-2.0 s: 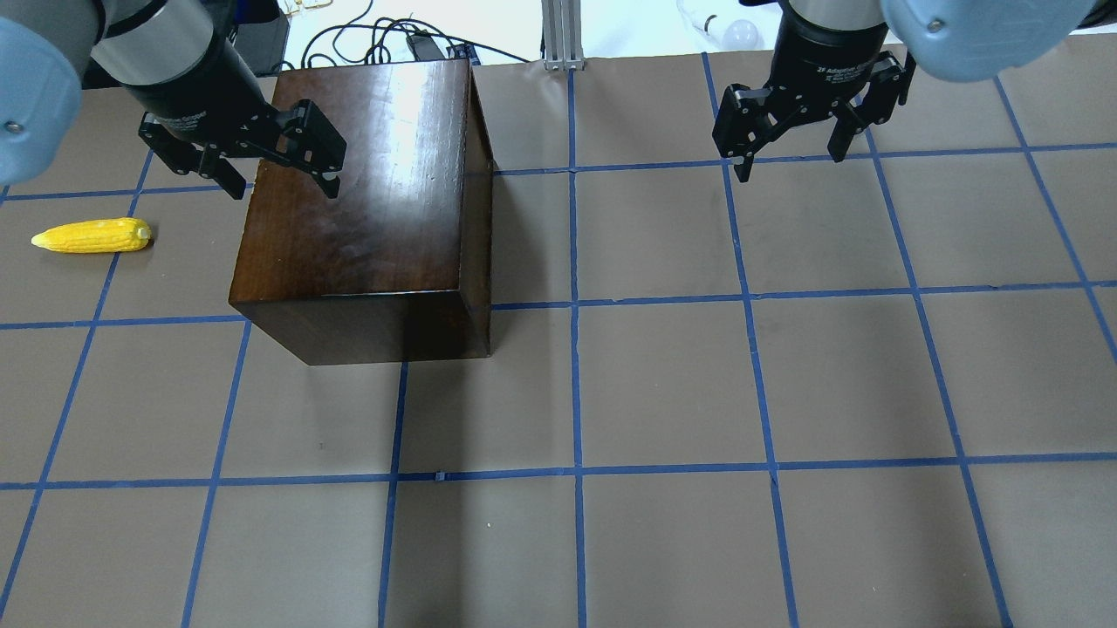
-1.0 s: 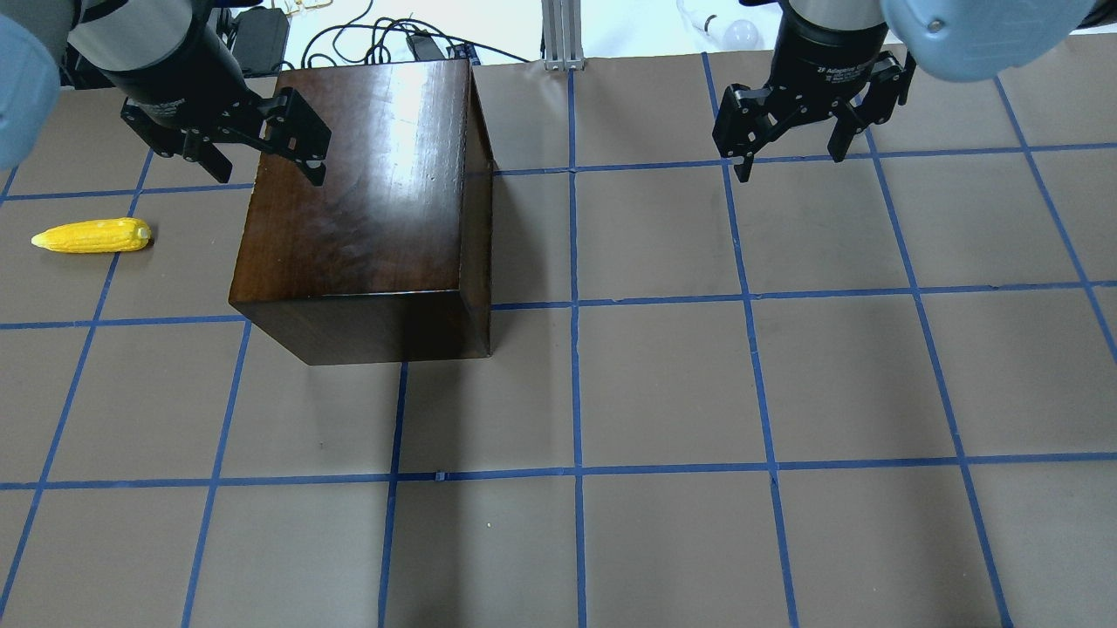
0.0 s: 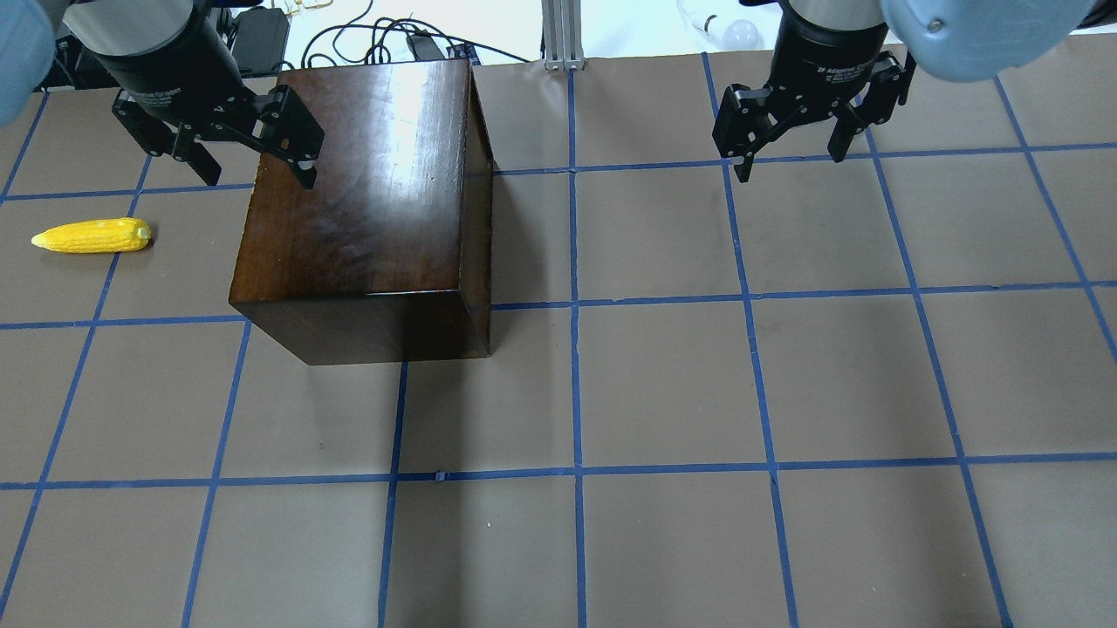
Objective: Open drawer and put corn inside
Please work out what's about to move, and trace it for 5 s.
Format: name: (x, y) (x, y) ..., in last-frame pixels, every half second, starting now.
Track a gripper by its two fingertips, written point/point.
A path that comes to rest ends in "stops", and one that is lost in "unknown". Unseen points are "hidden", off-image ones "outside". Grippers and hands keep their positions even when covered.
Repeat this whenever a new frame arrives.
robot's left gripper: (223, 180)/(310, 181) (214, 173)/(301, 171) (128, 168)/(209, 159) (96, 193)/(158, 180) (143, 188)/(189, 175) (189, 194)/(228, 179) (212, 206)/(253, 186) (224, 218)/(265, 198) (229, 223)/(270, 203) stops

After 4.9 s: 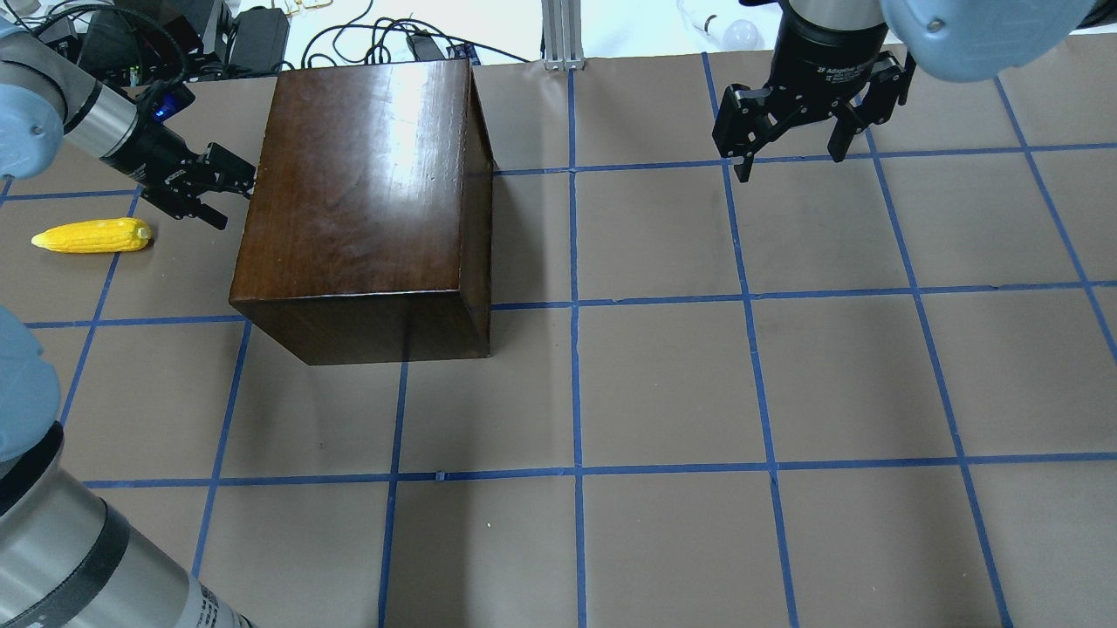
wooden drawer: hidden (309, 208) (305, 208) (292, 208) (276, 210) (259, 211) (244, 213) (233, 214) (223, 216) stops
robot's left gripper: (229, 225)/(270, 206) (220, 229)/(263, 212) (209, 227)/(253, 210) (199, 226)/(244, 210) (183, 228)/(227, 212) (167, 230)/(212, 213) (152, 231)/(197, 216) (131, 233)/(178, 218) (123, 233)/(171, 218) (113, 227)/(162, 212) (60, 195)/(115, 191)

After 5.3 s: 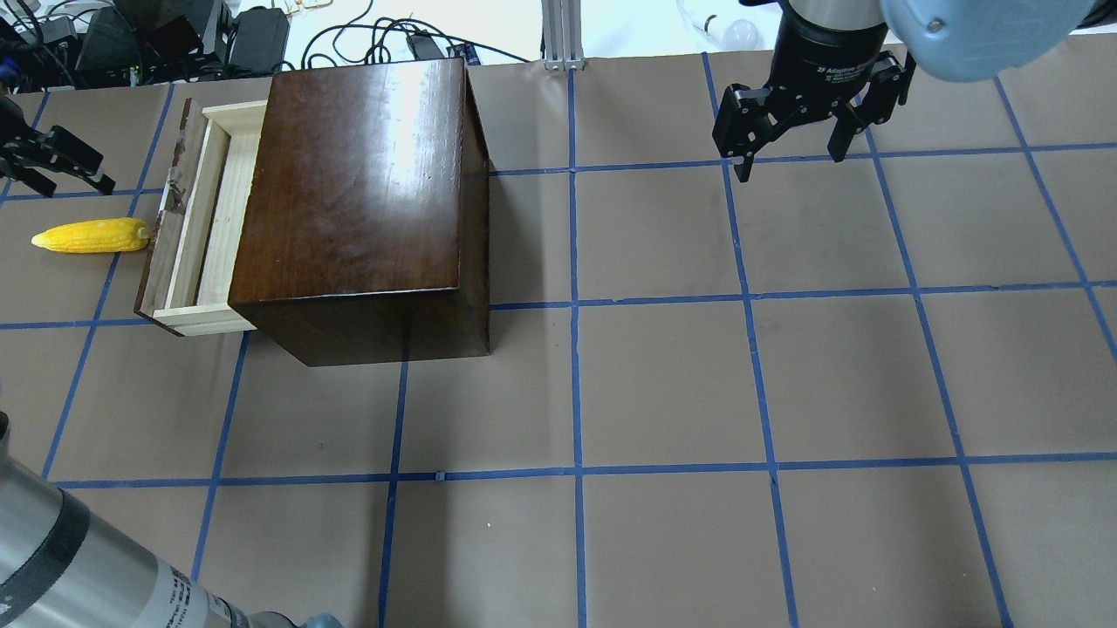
yellow corn cob: (94, 235) (94, 235) (94, 235) (94, 235) (94, 235) (94, 233) (94, 231) (86, 227) (67, 216) (47, 185) (26, 154)
robot's left gripper: (25, 169)/(76, 183) (19, 162)/(44, 201) (40, 171)/(35, 221) (77, 188)/(53, 237) (101, 212)/(79, 259) (111, 215)/(92, 262) (119, 219)/(104, 257) (111, 228)/(105, 246) (100, 234)/(99, 237) (80, 214)/(79, 217) (46, 185)/(46, 188)

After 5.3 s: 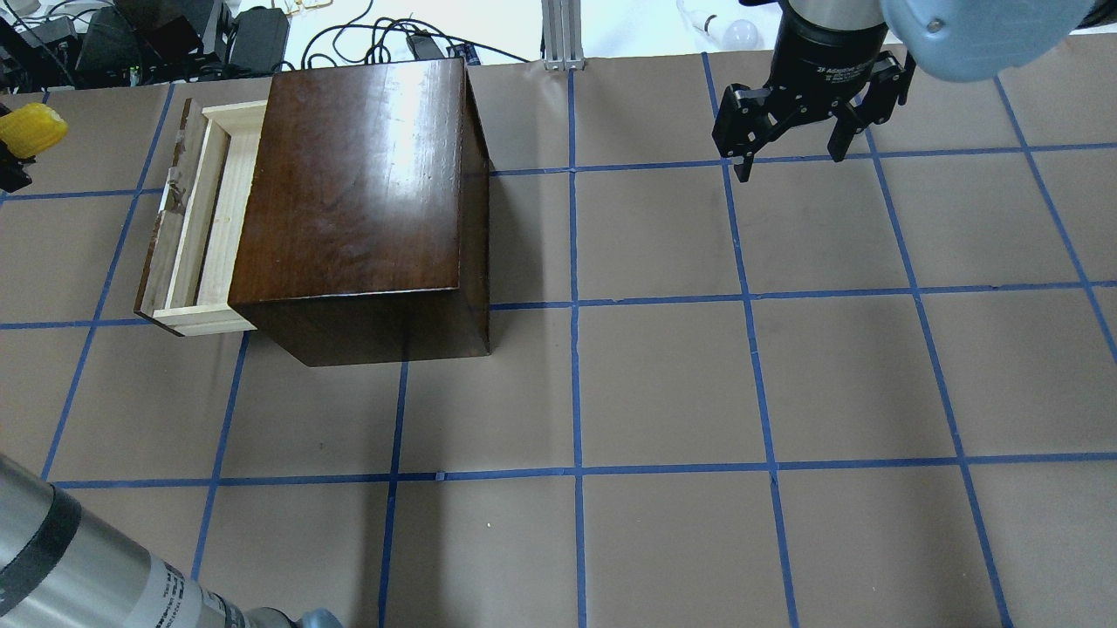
yellow corn cob: (14, 136) (33, 128) (64, 142) (113, 153) (161, 164) (180, 170) (183, 174) (210, 199) (222, 209) stops
robot's left gripper: (39, 170)/(39, 173) (66, 153)/(68, 155) (106, 156)/(109, 156) (160, 158)/(164, 158) (200, 175)/(203, 175) (213, 184)/(216, 184) (190, 180)/(224, 179) (171, 172)/(224, 171) (160, 162)/(216, 161) (195, 149)/(261, 150) (251, 186)/(334, 190)

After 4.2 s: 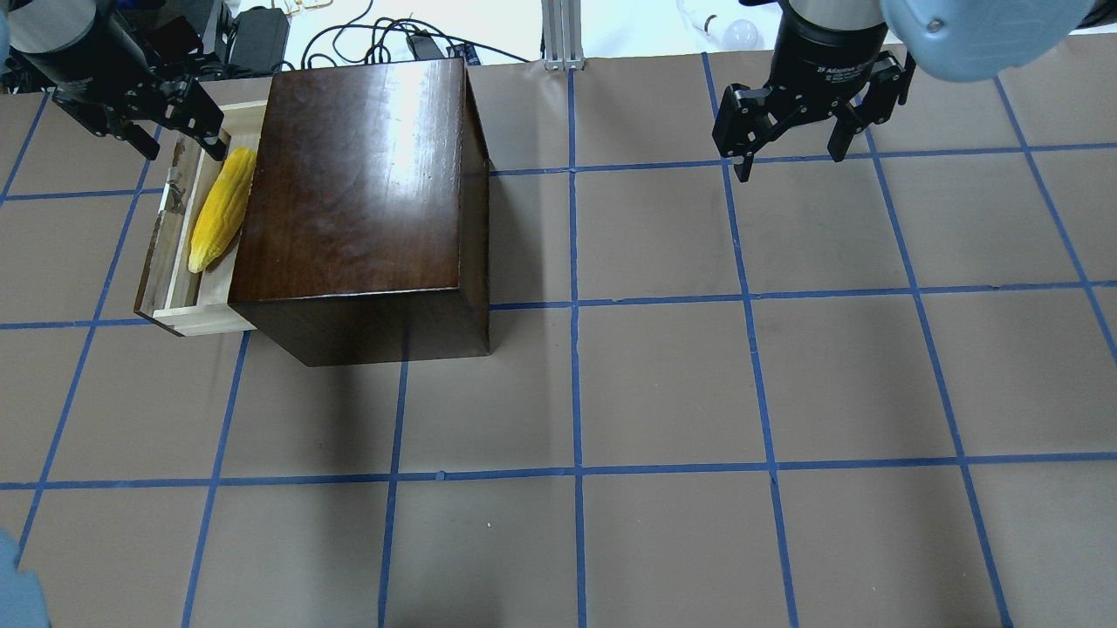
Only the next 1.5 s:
robot's left gripper: (157, 157)/(218, 156) (231, 153)/(305, 155) (249, 213)/(337, 214) (236, 215)/(327, 207)

